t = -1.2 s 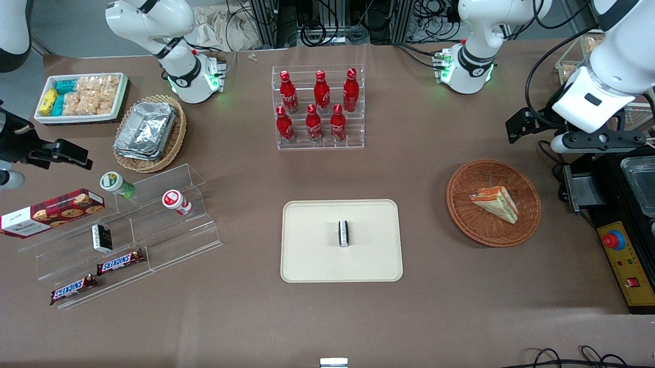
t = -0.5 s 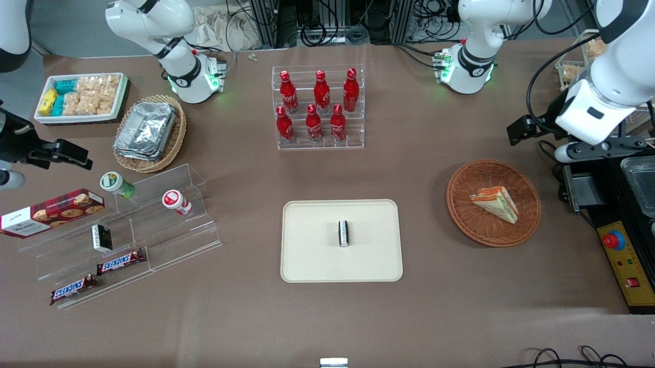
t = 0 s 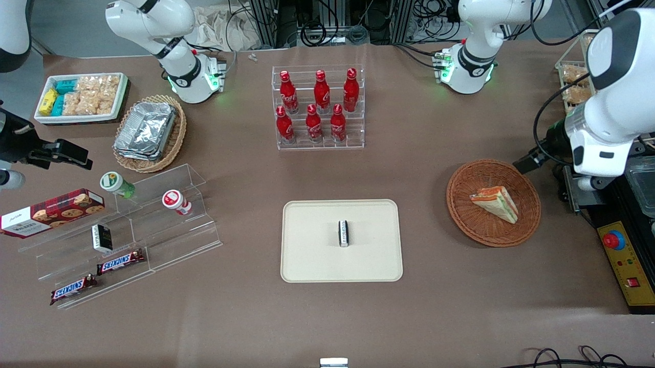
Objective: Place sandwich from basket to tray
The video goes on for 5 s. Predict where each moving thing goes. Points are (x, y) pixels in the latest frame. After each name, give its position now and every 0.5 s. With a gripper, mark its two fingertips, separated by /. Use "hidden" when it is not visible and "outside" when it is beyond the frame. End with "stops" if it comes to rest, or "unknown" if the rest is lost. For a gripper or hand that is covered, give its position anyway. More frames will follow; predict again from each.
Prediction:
wrapped triangular sandwich: (495, 202) (495, 202) (495, 202) (495, 202) (496, 202) (497, 197) (466, 188) (421, 202) (396, 219) (389, 226) (386, 226)
gripper: (517, 168)/(545, 145) (499, 192)/(515, 167) (505, 201)/(517, 176) (498, 211)/(509, 187) (492, 211)/(499, 194) (495, 201)/(499, 195) (465, 178)/(472, 177) (409, 192)/(416, 192) (390, 212)/(396, 213) (384, 220)/(390, 220) (380, 221)/(390, 221)

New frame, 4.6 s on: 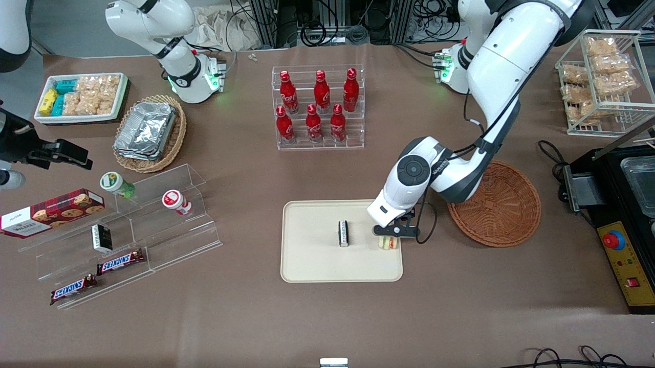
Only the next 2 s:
gripper: (383, 220)/(389, 221) (377, 221)/(392, 221) (374, 218)/(404, 218) (434, 167)/(471, 166) (529, 145)/(571, 145)

